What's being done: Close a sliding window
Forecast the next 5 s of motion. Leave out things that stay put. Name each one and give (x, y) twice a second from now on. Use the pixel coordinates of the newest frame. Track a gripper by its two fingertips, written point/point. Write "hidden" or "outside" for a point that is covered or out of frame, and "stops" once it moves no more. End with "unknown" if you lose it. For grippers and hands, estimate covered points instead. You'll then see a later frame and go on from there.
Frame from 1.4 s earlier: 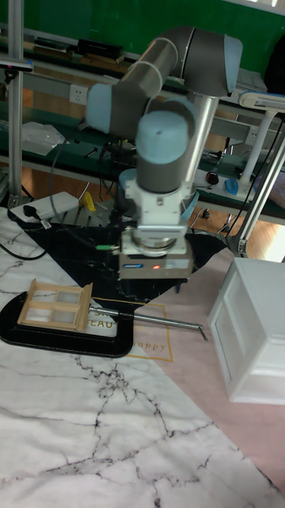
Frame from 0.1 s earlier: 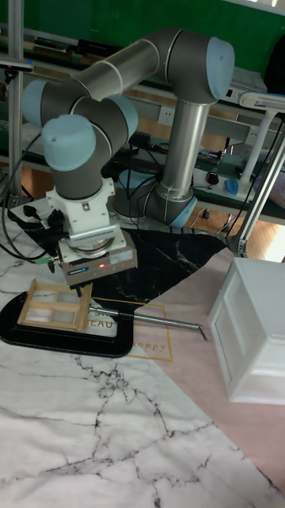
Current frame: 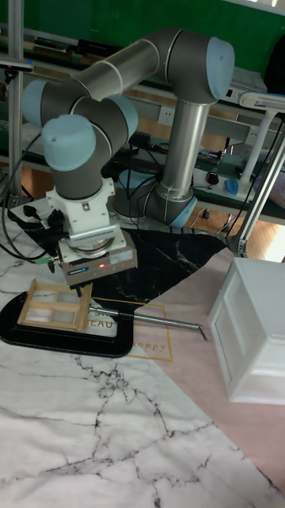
robot gripper: (80, 296)/(124, 286) (75, 305)/(114, 289) (70, 313)/(104, 293) (66, 320)/(97, 296) (64, 326)/(92, 300) (62, 322)/(91, 296) (60, 317)/(91, 293) (58, 314)/(90, 290) (58, 316)/(90, 292) (58, 316)/(90, 293) (55, 315)/(88, 292)

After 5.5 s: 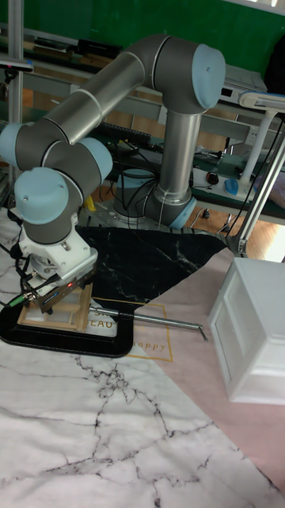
robot gripper: (51, 314)/(84, 291) (52, 317)/(85, 294) (54, 321)/(87, 298) (51, 318)/(85, 296) (52, 317)/(86, 295) (56, 318)/(90, 296) (60, 319)/(94, 297) (58, 317)/(92, 296) (53, 315)/(89, 295) (49, 313)/(85, 294) (49, 312)/(85, 294)

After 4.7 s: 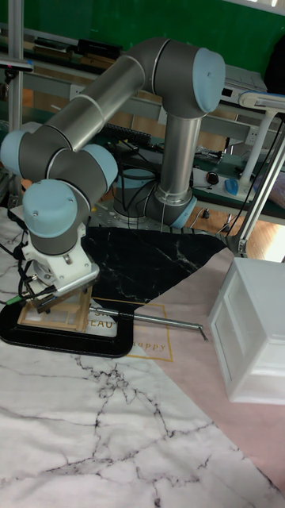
robot gripper: (48, 313)/(85, 293) (49, 312)/(86, 294) (48, 310)/(85, 294) (43, 307)/(80, 293) (49, 309)/(87, 295) (64, 314)/(102, 300) (75, 317)/(114, 304) (74, 317)/(114, 305) (74, 317)/(114, 307) (73, 318)/(113, 309) (70, 319)/(112, 312)

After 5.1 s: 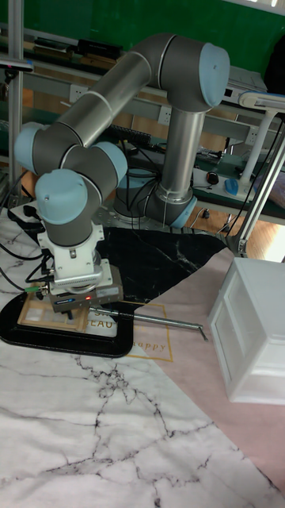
wooden sliding window sash: (55, 316) (50, 316) (45, 315) (45, 316) (45, 316) (45, 316) (44, 316) (44, 316) stops
robot gripper: (70, 319)/(112, 312) (65, 317)/(107, 313) (60, 315)/(102, 313) (60, 319)/(104, 317) (60, 322)/(106, 321) (58, 322)/(104, 322) (57, 319)/(100, 321) (58, 319)/(101, 321) (60, 318)/(102, 320) (60, 319)/(102, 322) (57, 320)/(99, 323)

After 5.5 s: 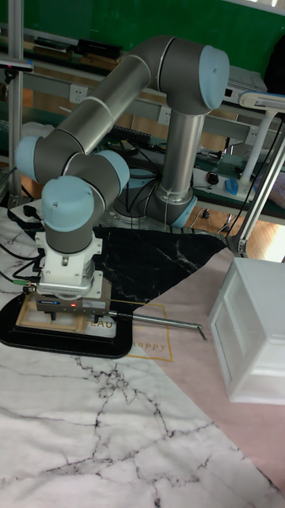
robot gripper: (53, 320)/(96, 323) (57, 322)/(100, 325) (61, 324)/(105, 326) (58, 315)/(101, 319) (55, 307)/(98, 312) (53, 304)/(95, 310) (51, 306)/(93, 312) (48, 309)/(91, 314) (54, 305)/(97, 308) (64, 297)/(108, 299) (69, 296)/(113, 296)

